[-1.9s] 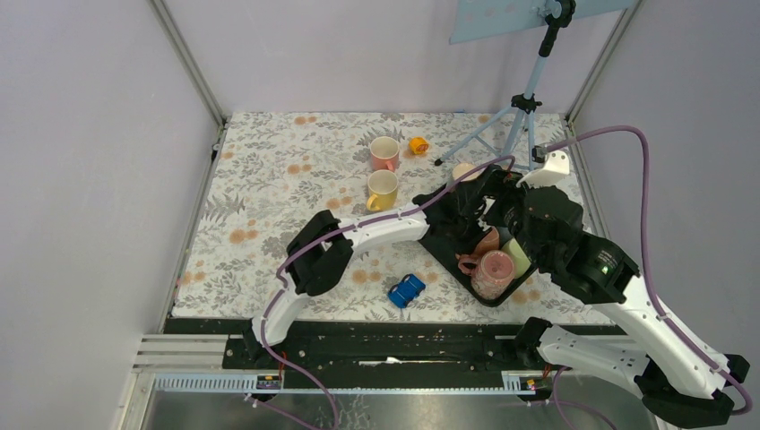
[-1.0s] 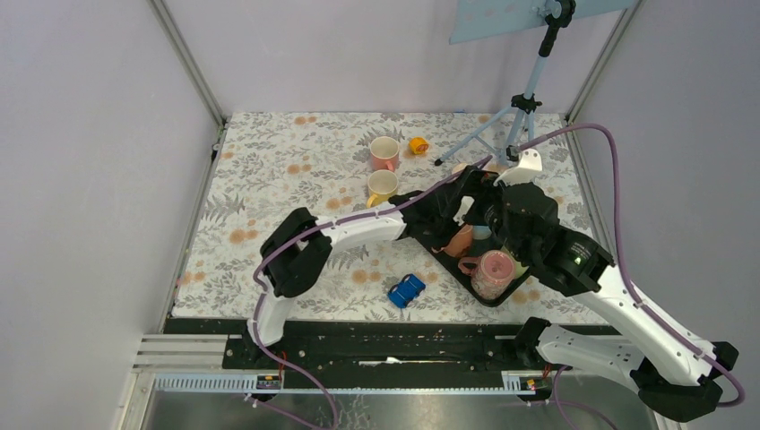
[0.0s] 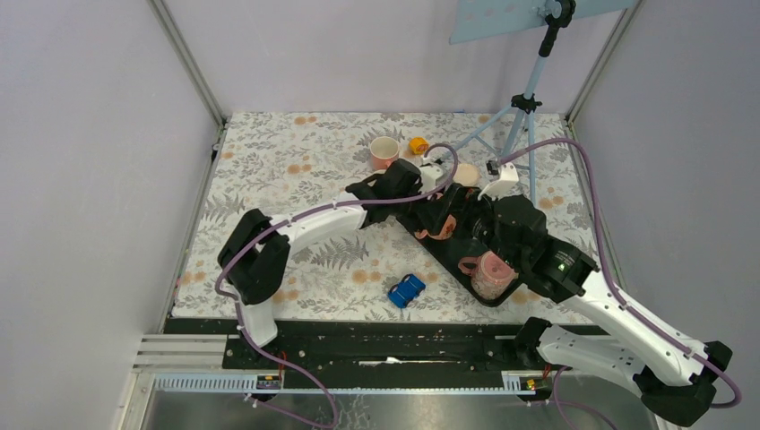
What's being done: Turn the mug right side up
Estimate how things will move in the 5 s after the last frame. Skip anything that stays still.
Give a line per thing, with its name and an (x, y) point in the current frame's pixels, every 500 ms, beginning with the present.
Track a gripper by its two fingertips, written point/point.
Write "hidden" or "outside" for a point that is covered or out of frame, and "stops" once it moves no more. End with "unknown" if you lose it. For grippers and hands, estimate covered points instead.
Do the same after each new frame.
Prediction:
salmon flower-patterned mug: (439, 221) (424, 191) (414, 167) (413, 137) (418, 130) (421, 123) (418, 120) (416, 119) (412, 120) (404, 124) (395, 126)
robot's left gripper: (427, 223)/(430, 226) (415, 204)/(418, 207) (398, 181)/(401, 182) (401, 150)/(405, 150) (406, 146)/(409, 147) (410, 140)/(413, 140) (408, 137)/(411, 137) (406, 137)/(409, 137) (404, 137)/(407, 137) (391, 144)/(400, 144) (384, 153)/(397, 152)
robot's right gripper: (417, 207)/(448, 206) (398, 222)/(425, 219) (400, 198)/(412, 203) (403, 178)/(403, 184) (402, 158)/(396, 162) (402, 150)/(398, 153) (399, 146)/(396, 148) (397, 147)/(393, 149) (395, 146)/(392, 148) (390, 153)/(390, 154) (388, 161)/(390, 162)

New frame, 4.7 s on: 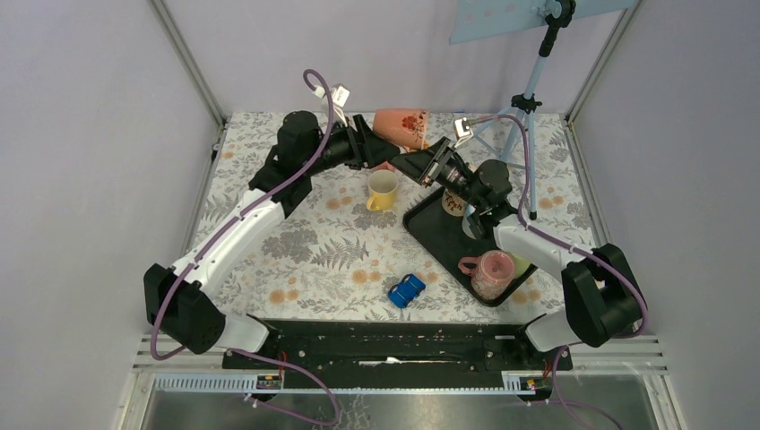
salmon flower-patterned mug: (400, 127) (392, 126) (384, 125) (358, 127) (351, 145) (353, 170) stops
robot's left gripper: (389, 148)/(400, 148) (379, 154)/(394, 154) (351, 163)/(377, 165) (314, 176)/(346, 176) (308, 175)/(341, 175) (308, 177)/(341, 176) (317, 210)/(326, 200) (337, 180)/(337, 180) (343, 174)/(343, 174) (346, 181)/(346, 181) (347, 183)/(347, 183)
robot's right gripper: (389, 156)/(390, 158) (387, 165)/(390, 165) (378, 159)/(382, 159) (355, 154)/(360, 154) (345, 164)/(350, 163) (346, 169)/(351, 169) (333, 153)/(338, 152) (325, 158)/(330, 157) (325, 157)/(329, 156) (331, 165)/(335, 164) (334, 170)/(338, 170)

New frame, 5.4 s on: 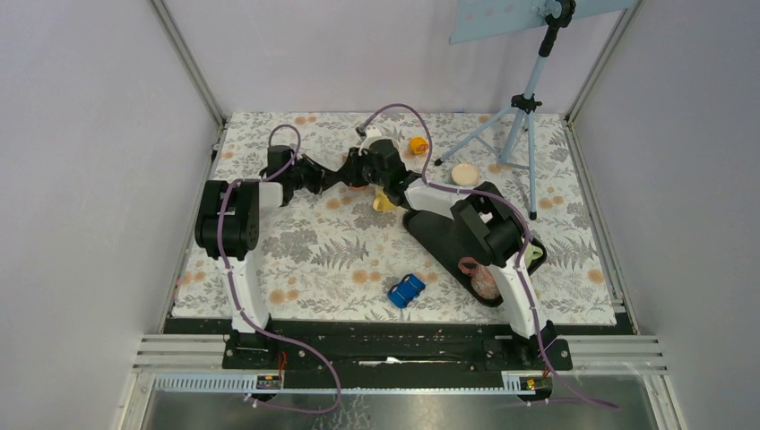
robot's left gripper: (344, 176)/(344, 176) (346, 186)/(346, 186) (348, 189)/(348, 189) (348, 196)/(348, 196) (349, 185)/(349, 185) stops
robot's right gripper: (336, 175)/(340, 174) (334, 177)/(337, 176) (334, 178)/(337, 177) (326, 167)/(329, 166) (324, 167)/(327, 166) (329, 169)/(331, 169) (331, 170)/(334, 169) (332, 176)/(336, 175) stops

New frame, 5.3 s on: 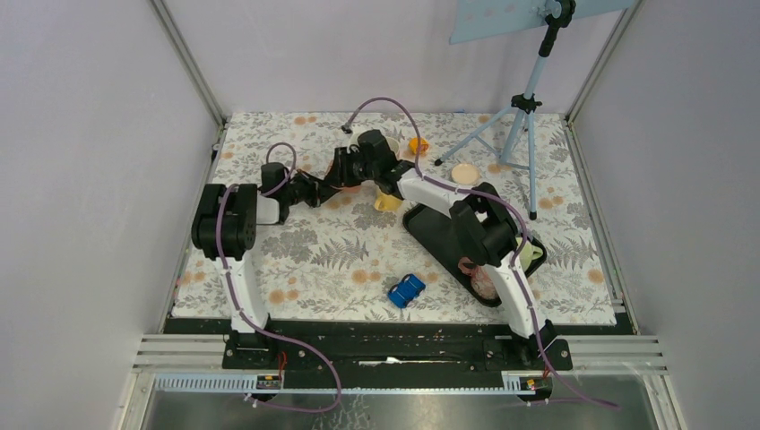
robot's left gripper: (342, 185)/(342, 185) (332, 193)/(332, 191) (331, 196)/(331, 192) (326, 195)/(326, 190) (325, 190)/(324, 184) (324, 186)/(323, 179) (327, 182)/(326, 173) (329, 183)/(327, 172) (330, 184)/(327, 172) (332, 184)/(328, 170) (331, 176)/(328, 165)

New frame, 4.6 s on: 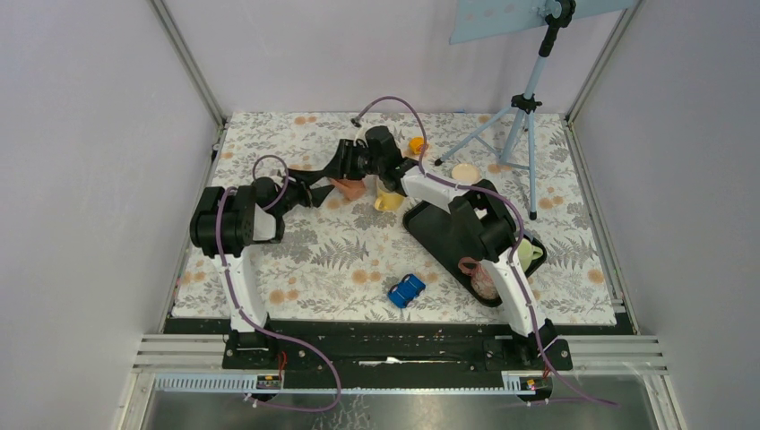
salmon flower-patterned mug: (350, 184) (348, 190) (348, 196) (354, 195) (360, 195) (363, 197) (367, 199) (370, 202) stops
robot's left gripper: (332, 183)/(328, 169) (331, 175)/(329, 166) (333, 180)/(334, 172) (337, 180)/(338, 175) (341, 182)/(343, 178) (342, 189)/(344, 184) (345, 195)/(348, 190) (349, 204)/(352, 199) stops
robot's right gripper: (322, 174)/(332, 174) (321, 186)/(331, 187) (323, 190)/(334, 191) (323, 187)/(333, 187) (321, 171)/(333, 170) (321, 168)/(335, 167) (321, 166)/(336, 165) (328, 169)/(344, 167) (347, 196)/(365, 191) (352, 203)/(373, 191) (356, 207)/(379, 192)

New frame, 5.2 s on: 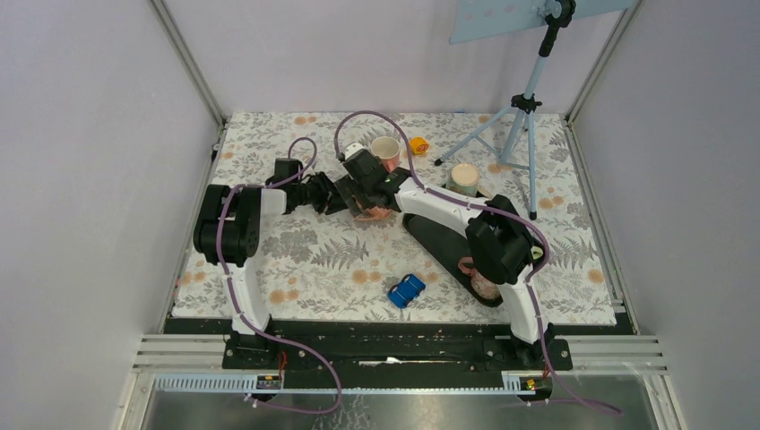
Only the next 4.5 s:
salmon flower-patterned mug: (374, 205) (375, 205) (374, 205) (367, 207) (364, 208) (363, 208) (363, 208) (361, 207) (356, 206) (355, 195)
robot's left gripper: (352, 204)/(355, 199) (353, 203)/(355, 198) (350, 202)/(353, 196) (343, 200)/(346, 193) (337, 205)/(341, 197) (339, 207)/(342, 201) (342, 205)/(344, 202) (342, 209)/(345, 205) (343, 208)/(345, 205) (339, 189)/(342, 187)
robot's right gripper: (357, 205)/(381, 189) (358, 204)/(383, 189) (357, 201)/(380, 188) (353, 206)/(376, 194) (351, 206)/(373, 195) (350, 206)/(372, 195) (351, 205)/(372, 193) (349, 205)/(370, 193) (347, 206)/(370, 192) (339, 167)/(371, 155)

